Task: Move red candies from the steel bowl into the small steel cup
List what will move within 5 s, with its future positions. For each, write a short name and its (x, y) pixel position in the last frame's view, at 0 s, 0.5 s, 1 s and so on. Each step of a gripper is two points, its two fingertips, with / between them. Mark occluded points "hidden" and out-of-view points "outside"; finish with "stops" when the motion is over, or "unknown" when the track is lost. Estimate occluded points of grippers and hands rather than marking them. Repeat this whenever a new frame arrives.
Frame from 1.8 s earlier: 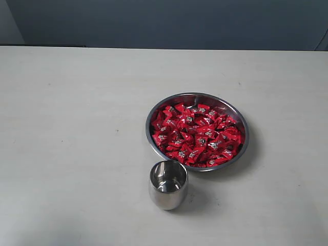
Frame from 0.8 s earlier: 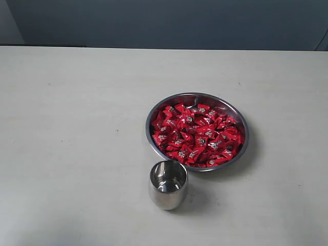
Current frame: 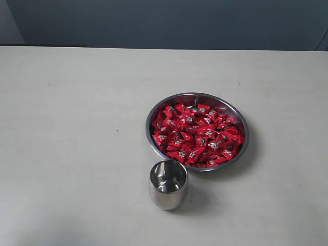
robot's right gripper: outside outside outside (228, 70)/(228, 70) (224, 115)/(224, 115) (226, 134)/(226, 134) (220, 136)/(225, 132) (223, 149)/(236, 139) (220, 152)/(232, 142) (226, 147)/(227, 147) (226, 140)/(227, 139)

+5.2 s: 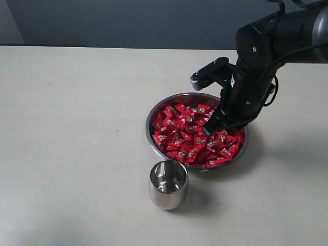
red wrapped candy: (221, 135) hidden hidden hidden (171, 189) stops
robot's right gripper: (227, 133)/(228, 133) (177, 149)/(178, 149) (166, 157)/(166, 156) (166, 168)/(167, 167) (160, 175)/(170, 164) (158, 169)/(170, 156) (193, 108)/(206, 95) (209, 104)/(223, 96) (188, 124)/(201, 117) (188, 136)/(198, 127) (189, 138)/(199, 128)

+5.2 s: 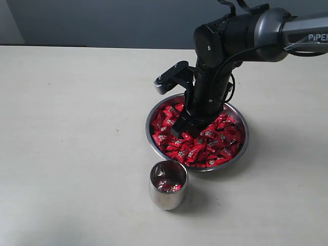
red wrapped candy: (200, 141) (200, 141) (200, 142) (193, 137) (193, 117) (178, 127) (171, 144) (168, 162) (174, 180) (171, 184) (171, 184)
robot's right gripper: (189, 138)/(198, 129) (188, 139)/(198, 129) (189, 145)/(198, 137) (195, 138)/(196, 137) (197, 117)/(199, 116) (171, 119)/(173, 118) (170, 154)/(172, 152) (157, 155)/(159, 153) (153, 168)/(164, 158) (164, 143)/(177, 130) (187, 103)/(201, 95)

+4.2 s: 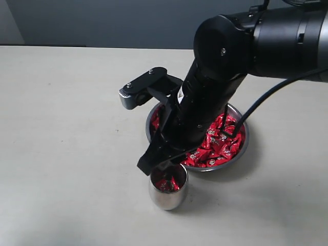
robot's right gripper: (152, 170)/(165, 156) (181, 117)/(195, 107) (178, 113)/(191, 106) (180, 125)/(192, 118) (180, 125)/(185, 122) (179, 127)/(184, 125) (183, 128)/(188, 125) (180, 131)/(194, 121) (183, 129)/(195, 122) (186, 134)/(197, 127) (185, 135)/(196, 129)

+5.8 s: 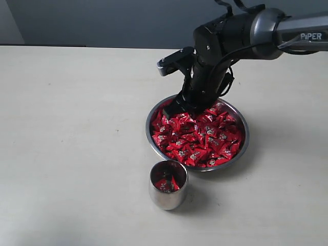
red wrapped candy: (186, 118) (191, 104) (181, 130) (174, 156) (171, 177) (178, 183) stops
robot's right gripper: (189, 117)/(190, 116) (201, 98)/(201, 98) (194, 119)/(194, 119) (169, 162)/(169, 162) (163, 170)/(170, 165) (159, 160)/(173, 148) (201, 88)/(218, 78) (195, 101)/(211, 98) (188, 109)/(204, 107) (179, 100)/(196, 99) (168, 115)/(183, 119)

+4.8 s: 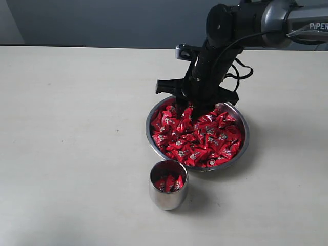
red wrapped candy: (183, 126) (183, 126) (180, 124) (185, 121) (189, 118) (196, 109) (203, 111) hidden hidden hidden hidden
robot's right gripper: (173, 116)/(189, 119) (172, 119)/(188, 122) (169, 123)/(183, 127) (169, 127)/(184, 131) (174, 127)/(179, 129) (187, 107)/(193, 108) (196, 109)/(202, 109) (158, 143)/(165, 141) (166, 166)/(173, 163) (163, 177)/(170, 173) (158, 179)/(174, 169)

